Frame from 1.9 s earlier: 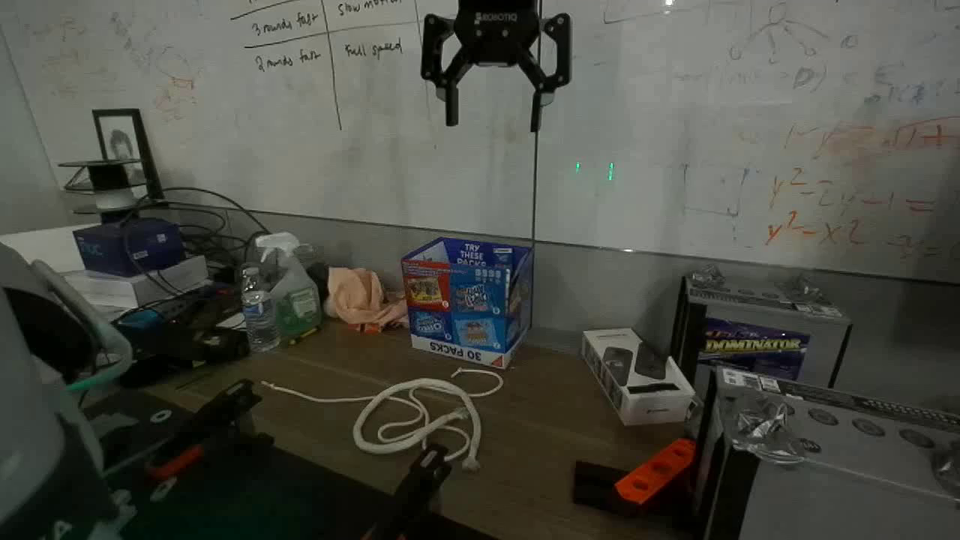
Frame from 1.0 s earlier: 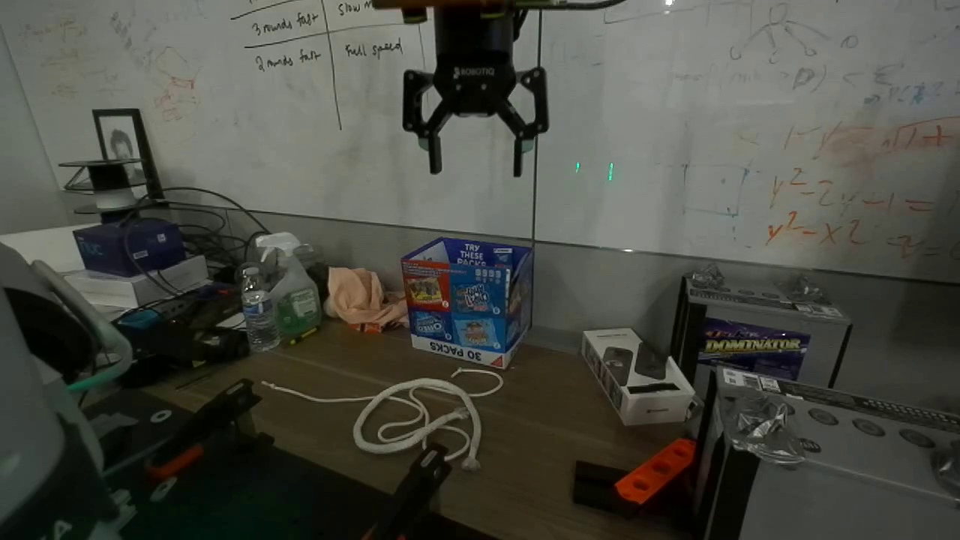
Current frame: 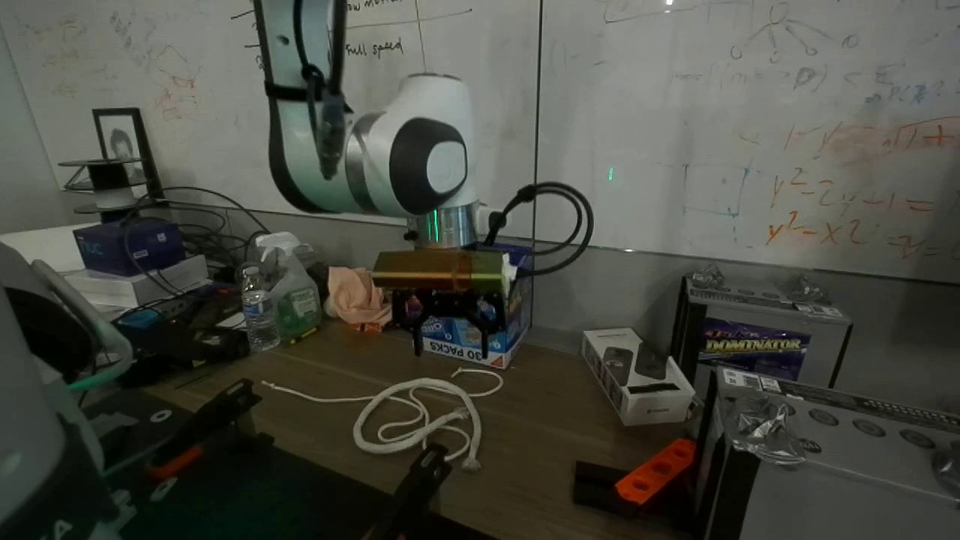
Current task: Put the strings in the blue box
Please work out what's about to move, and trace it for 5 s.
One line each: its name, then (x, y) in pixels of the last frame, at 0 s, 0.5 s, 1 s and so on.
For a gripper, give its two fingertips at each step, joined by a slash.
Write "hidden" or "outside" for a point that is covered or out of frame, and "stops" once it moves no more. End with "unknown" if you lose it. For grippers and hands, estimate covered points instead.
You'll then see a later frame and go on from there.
gripper: (481, 353)/(421, 352) (474, 402)/(419, 398) (474, 419)/(423, 415) (473, 423)/(425, 417) (482, 418)/(435, 413) (488, 423)/(440, 421) (489, 426)/(441, 424) (488, 430)/(440, 426) (486, 435)/(438, 429) stops

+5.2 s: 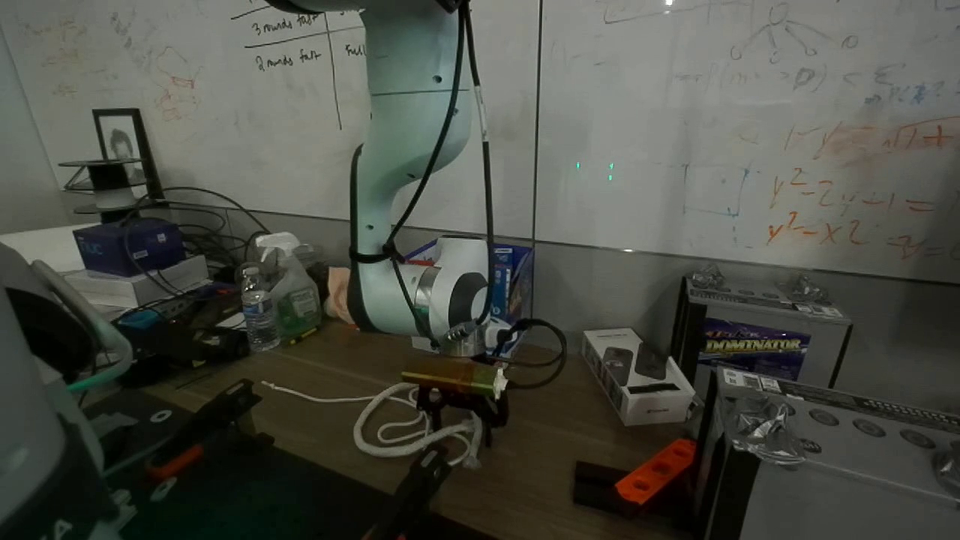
thin white string: (411, 405) (414, 407) (418, 408) (404, 405) (399, 383) (412, 350) (429, 316) (432, 269) (454, 239) (471, 236) (478, 279)
thick white rope: (420, 423) (422, 424) (422, 426) (406, 419) (391, 389) (397, 386) (410, 395) stops
gripper: (486, 442)/(438, 434) (482, 445)/(452, 439) (471, 446)/(468, 445) (455, 441)/(451, 440) (422, 378)/(419, 377) (443, 270)/(440, 269) (454, 194)/(452, 194) (455, 138)/(452, 138) (481, 86)/(479, 86) (507, 83)/(505, 83) (491, 156)/(489, 156)

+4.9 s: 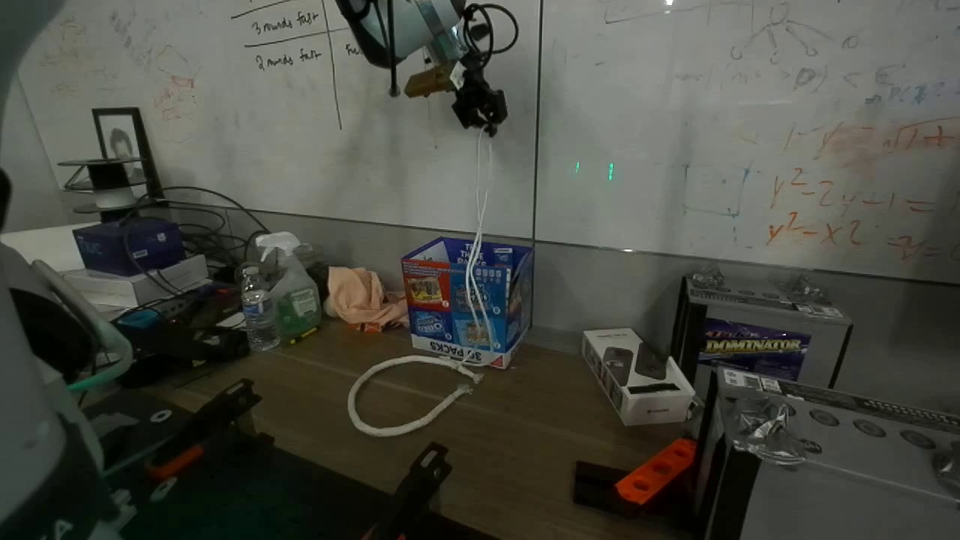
thin white string: (478, 267) (478, 313) (476, 326) stops
gripper: (496, 137)/(495, 137) (481, 198)/(480, 198) (485, 228)/(483, 229) (496, 265)/(495, 265) (503, 278)/(492, 281) (510, 243)/(484, 251) (510, 195)/(478, 210) (507, 183)/(466, 198) (497, 246)/(451, 247) (469, 331)/(418, 329) (469, 342)/(424, 342)

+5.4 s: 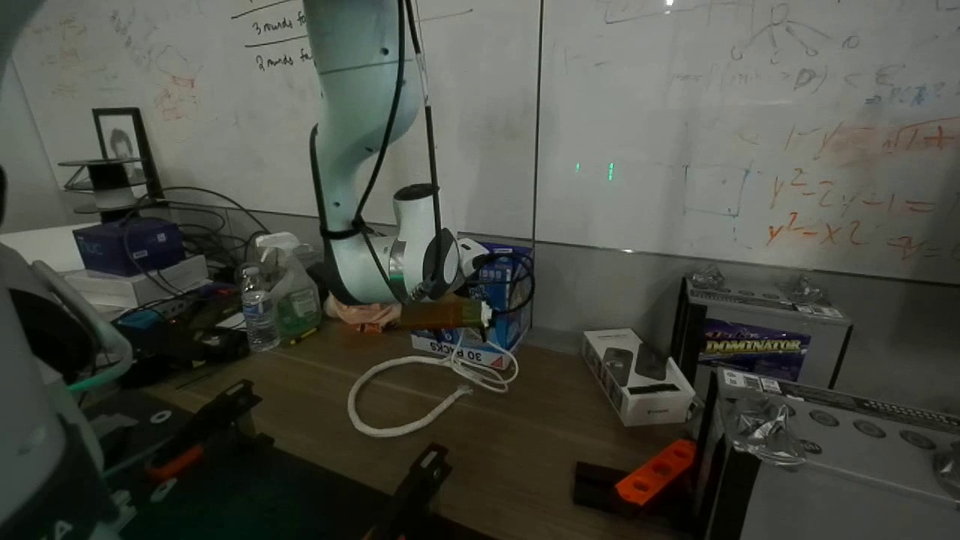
thin white string: (477, 333) (478, 335) (478, 336) (480, 337) (482, 338) (482, 339) (482, 336) (484, 310) (491, 256) (480, 183) (470, 161)
gripper: (481, 338)/(440, 340) (503, 334)/(464, 337) (507, 336)/(468, 340) (505, 336)/(466, 337) (505, 335)/(470, 334) (496, 336)/(483, 336) (491, 333)/(489, 333) (496, 278)/(494, 278) (499, 184)/(497, 184) (488, 104)/(486, 104) (465, 61)/(464, 62)

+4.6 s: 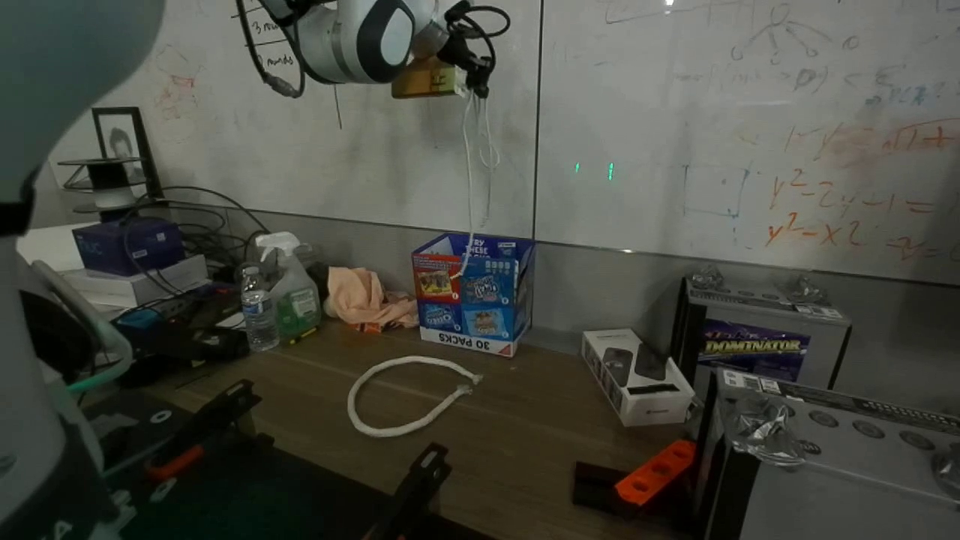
thin white string: (477, 168) (469, 159) (460, 150) (480, 190) (488, 222) hidden hidden hidden hidden hidden hidden
gripper: (484, 93)/(482, 93) (462, 57)/(460, 58) (461, 79)/(459, 80) (483, 130)/(481, 130) (493, 168)/(491, 168) (501, 180)/(489, 182) (516, 183)/(488, 197) (502, 180)/(465, 198) (440, 228)/(396, 239) (362, 307)/(312, 309) (350, 357)/(301, 358)

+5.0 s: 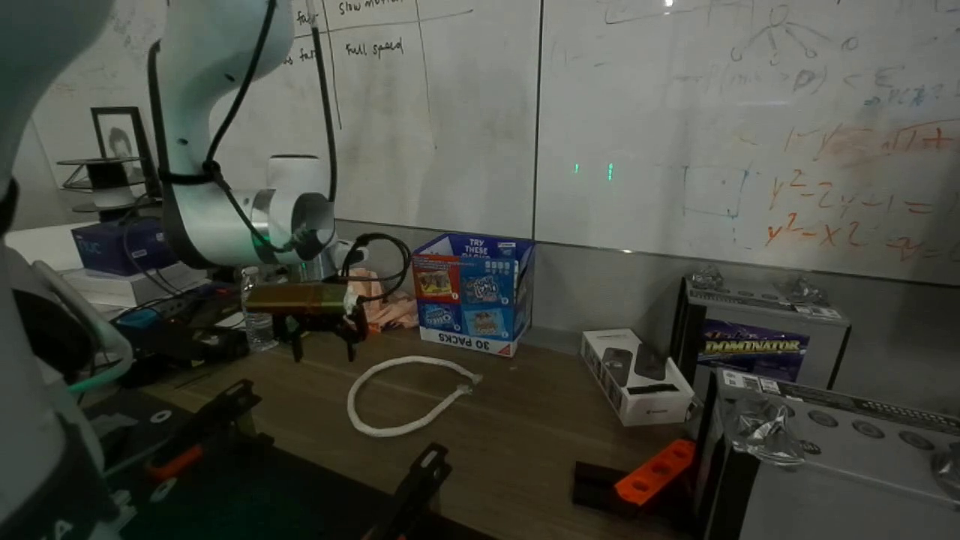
thick white rope: (410, 395) (410, 395) (410, 395) (410, 395) (410, 395) (411, 395) (428, 384) (444, 338) (455, 267) (463, 194) (458, 181)
gripper: (350, 357)/(301, 358) (361, 381)/(315, 384) (369, 388)/(325, 391) (372, 393)/(328, 396) (371, 394)/(330, 396) (365, 392)/(348, 393) (377, 385)/(372, 385) (429, 299)/(424, 299) (458, 206)/(454, 206) (468, 129)/(464, 129) (468, 123)/(466, 123)

